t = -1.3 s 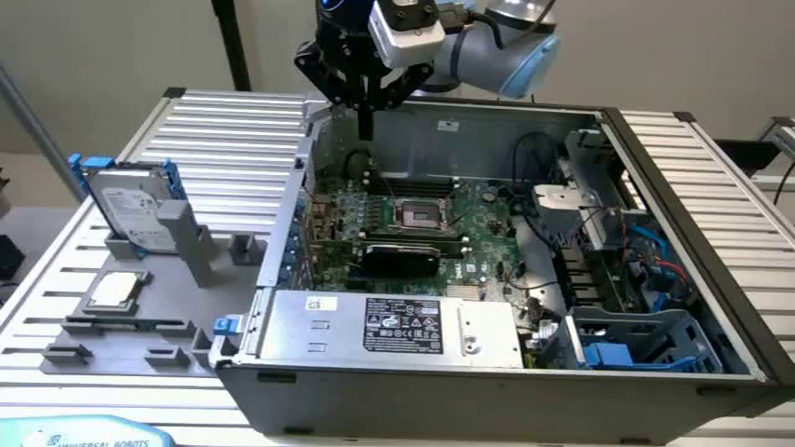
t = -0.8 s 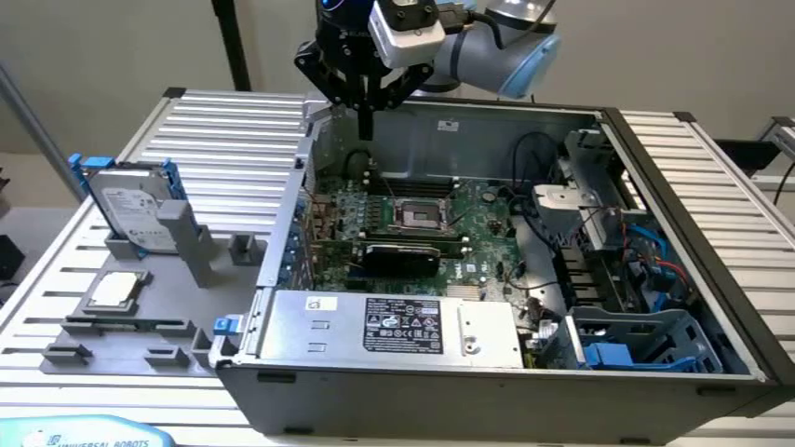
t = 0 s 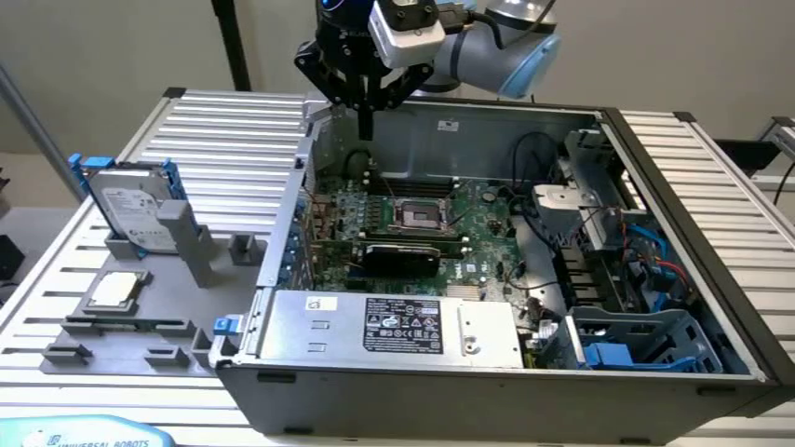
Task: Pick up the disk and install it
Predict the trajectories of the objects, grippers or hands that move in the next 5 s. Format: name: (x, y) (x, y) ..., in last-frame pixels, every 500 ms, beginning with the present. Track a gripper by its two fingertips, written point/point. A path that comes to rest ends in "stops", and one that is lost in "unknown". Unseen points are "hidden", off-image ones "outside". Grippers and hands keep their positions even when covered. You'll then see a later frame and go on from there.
gripper: (367, 136)/(366, 136) (363, 136)/(362, 136) (342, 135)/(341, 135) (320, 134)/(320, 134) (299, 132)/(299, 132) (278, 130)/(278, 130) (258, 126)/(257, 126) (238, 123)/(237, 123) (217, 122)/(217, 122) (197, 123)/(197, 123) (176, 125)/(176, 125)

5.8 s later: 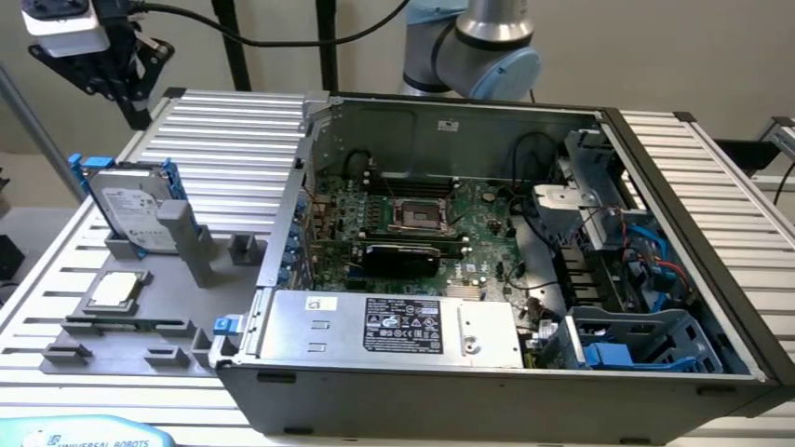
gripper: (143, 126)/(142, 126) (122, 127)/(122, 127) (102, 129)/(101, 129) (81, 131)/(81, 130) (75, 131)/(74, 131) (75, 131)/(74, 131) (75, 131)/(75, 131) (75, 131)/(75, 131) (77, 131)/(77, 131) (87, 132)/(86, 132) (87, 133)/(86, 133)

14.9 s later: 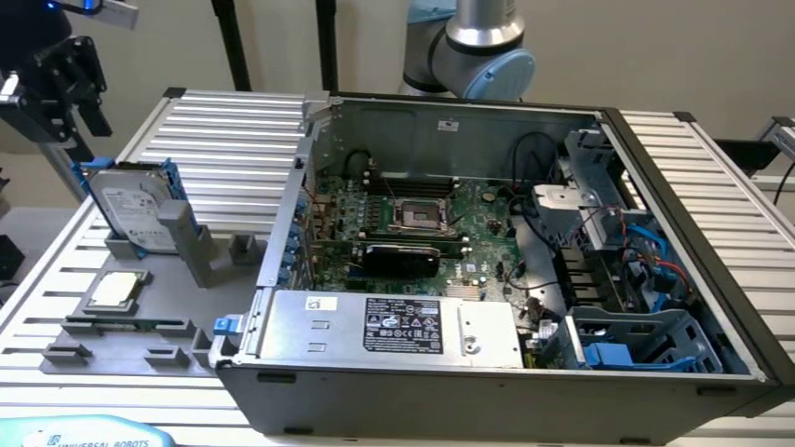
gripper: (99, 138)/(85, 159) (104, 142)/(87, 166) (108, 148)/(90, 173) (111, 154)/(93, 179) (113, 160)/(96, 185) (115, 166)/(99, 190) (118, 171)/(102, 196) (120, 175)/(104, 200) stops

